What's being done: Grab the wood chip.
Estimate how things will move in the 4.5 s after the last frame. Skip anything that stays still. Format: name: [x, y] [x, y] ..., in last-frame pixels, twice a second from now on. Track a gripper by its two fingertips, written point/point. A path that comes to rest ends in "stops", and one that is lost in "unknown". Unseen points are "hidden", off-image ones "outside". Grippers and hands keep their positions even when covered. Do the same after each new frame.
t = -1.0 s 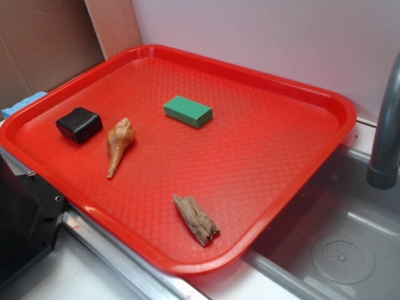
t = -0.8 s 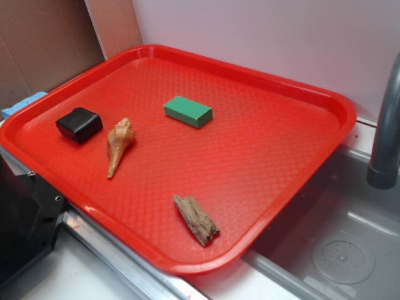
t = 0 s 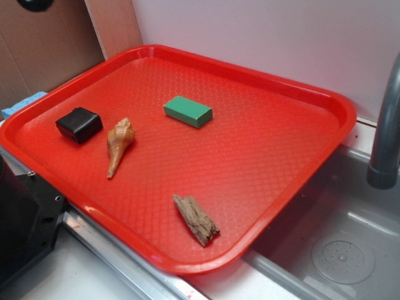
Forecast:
brown wood chip: [197, 220] [197, 220] [197, 220] [197, 220] [197, 220] [197, 220] [199, 220] [192, 196] [181, 131] [166, 55]
robot's right gripper: outside/[61, 3] [134, 12]/[103, 42] [182, 57]/[131, 90] [212, 111]/[159, 144] [217, 157]/[163, 188] [223, 200]/[170, 229] [227, 211]/[190, 233] [206, 190]/[183, 210] [188, 121]/[181, 145] [159, 42]/[169, 55]

